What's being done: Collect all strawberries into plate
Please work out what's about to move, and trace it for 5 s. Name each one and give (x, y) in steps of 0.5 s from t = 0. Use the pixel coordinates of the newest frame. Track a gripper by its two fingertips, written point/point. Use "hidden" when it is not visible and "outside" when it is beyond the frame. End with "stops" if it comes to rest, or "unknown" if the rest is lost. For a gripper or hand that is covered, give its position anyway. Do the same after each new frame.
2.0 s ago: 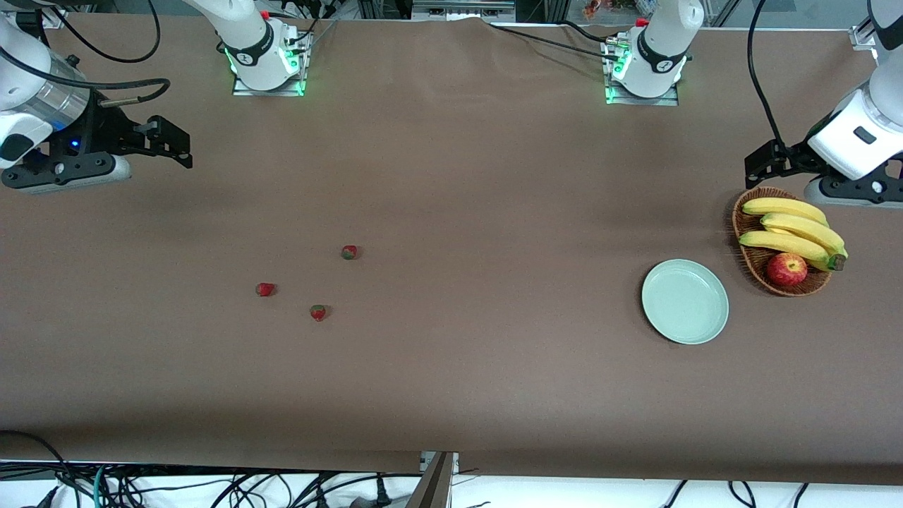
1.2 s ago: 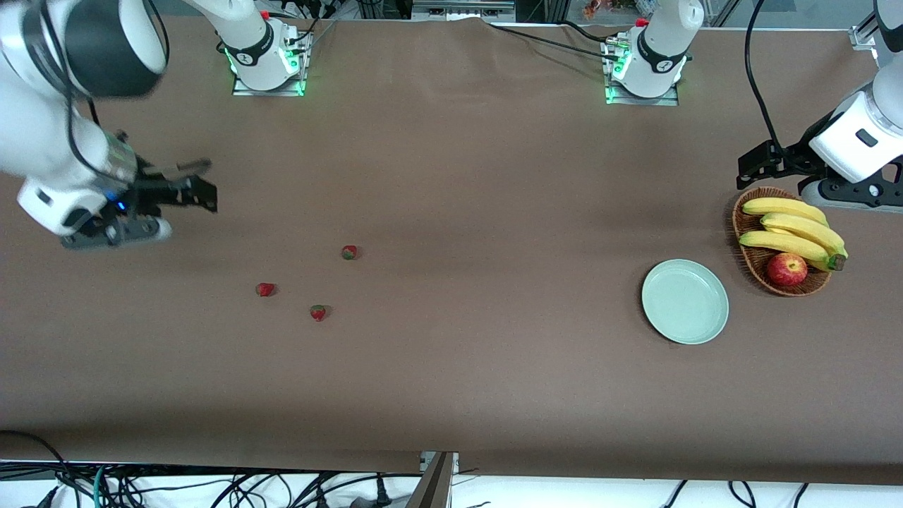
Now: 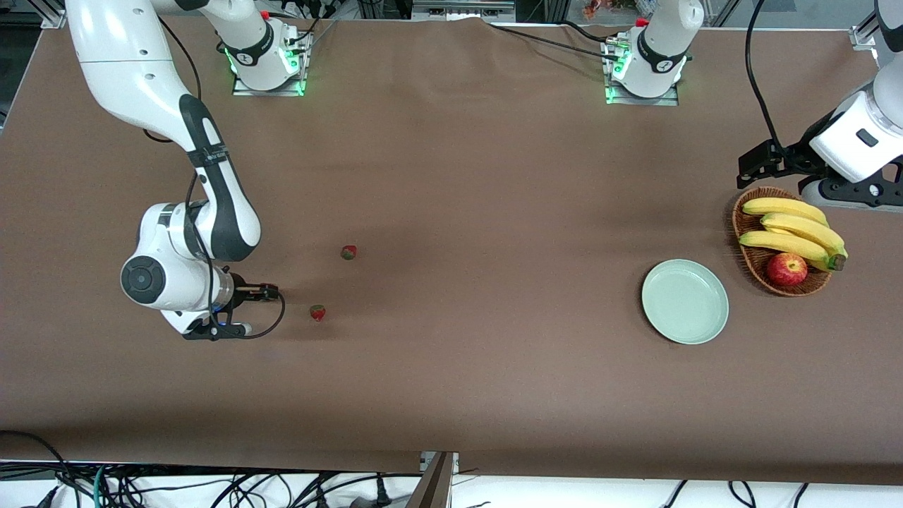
red strawberry: (265, 289) (265, 289) (265, 289) hidden hidden hidden (518, 285) (523, 317) (520, 309) hidden hidden
robot's left gripper: (740, 183)/(796, 188) (740, 183)/(796, 188) (740, 182)/(796, 187) (741, 182)/(797, 187) (742, 182)/(798, 187) (742, 182)/(798, 187) (738, 184)/(793, 189) (697, 215)/(747, 222) (623, 287)/(665, 296) (513, 309)/(551, 324) (498, 306)/(533, 320)
robot's right gripper: (242, 296)/(272, 295) (249, 292)/(273, 292) (263, 288)/(276, 288) (316, 292)/(330, 294) (423, 292)/(436, 297) (518, 263)/(529, 267) (517, 262)/(537, 269) (482, 276)/(508, 288) (362, 300)/(393, 309) (300, 305)/(332, 309) (294, 318)/(325, 321)

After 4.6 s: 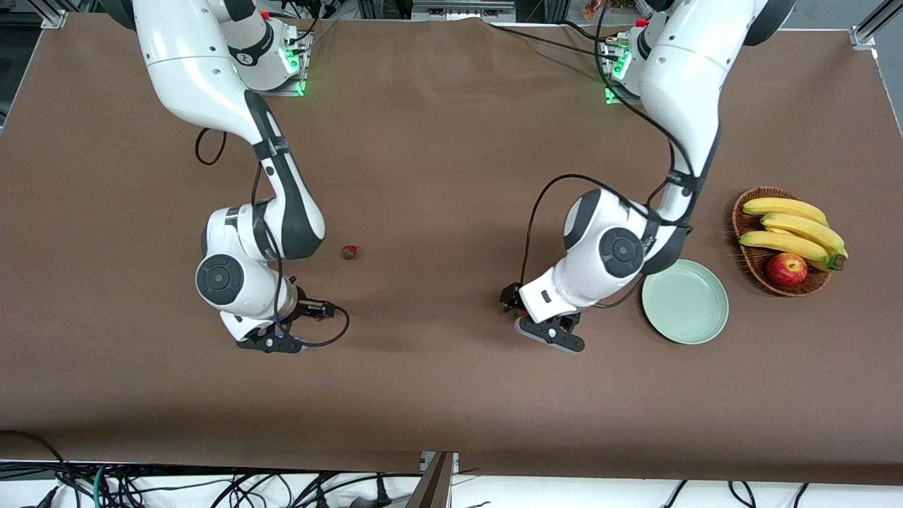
robot's left gripper: (507, 309)/(544, 324) (500, 305)/(534, 319) (510, 311)/(525, 317) (548, 312)/(561, 317) (668, 300)/(683, 307) (692, 296)/(705, 303) (677, 300)/(690, 307) (660, 290)/(696, 310) (570, 282)/(611, 292) (496, 291)/(534, 293) (486, 287)/(521, 289)
robot's right gripper: (293, 311)/(325, 314) (295, 318)/(325, 321) (305, 317)/(320, 318) (329, 315)/(341, 317) (401, 305)/(413, 309) (500, 275)/(510, 279) (514, 265)/(529, 271) (488, 280)/(505, 287) (390, 298)/(410, 302) (337, 275)/(357, 278) (336, 260)/(356, 263)

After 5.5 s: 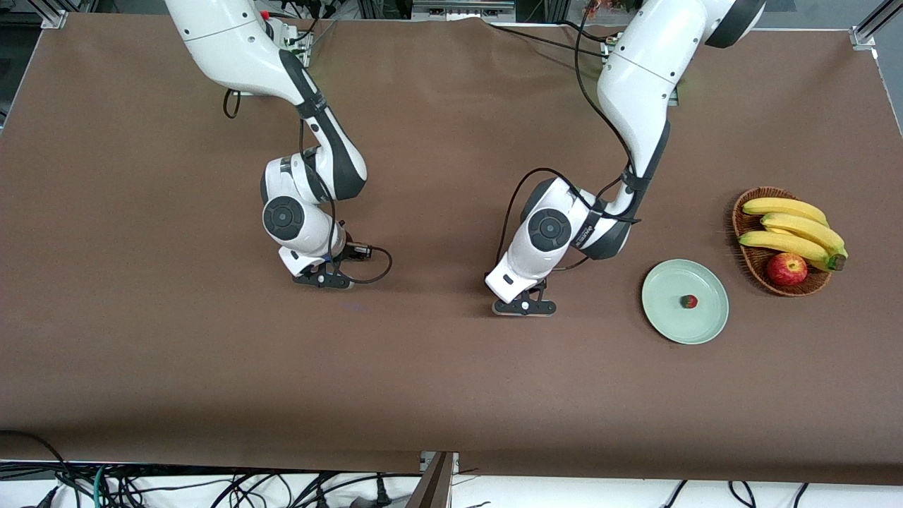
red strawberry: hidden (351, 243) (358, 247) hidden (544, 262) (563, 258) (556, 254) hidden hidden hidden hidden
robot's left gripper: (500, 291)/(512, 292) (566, 294)/(580, 296) (660, 288)/(674, 292) (673, 280)/(685, 284) (663, 278)/(691, 289) (650, 276)/(690, 289) (573, 263)/(612, 268) (537, 253)/(573, 255) (539, 253)/(573, 255) (551, 255)/(564, 255) (625, 274)/(640, 277)
robot's right gripper: (346, 256)/(361, 258) (336, 251)/(347, 252) (370, 263)/(380, 265) (479, 278)/(489, 282) (514, 255)/(534, 263) (458, 278)/(483, 291) (380, 266)/(412, 277) (264, 229)/(310, 236) (185, 193)/(236, 195) (127, 184)/(178, 183) (122, 186)/(175, 184)

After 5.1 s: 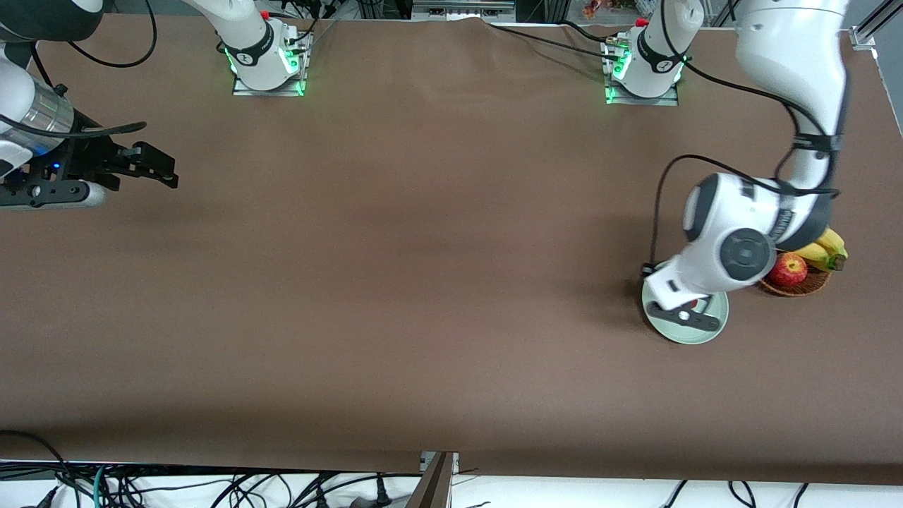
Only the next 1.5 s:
robot's left gripper: (651, 281)/(665, 284) (662, 303)/(675, 308) (663, 301)/(695, 314) (719, 277)/(772, 293)
robot's right gripper: (120, 187)/(174, 184) (114, 191)/(168, 189) (107, 195)/(162, 193) (104, 206)/(159, 204)

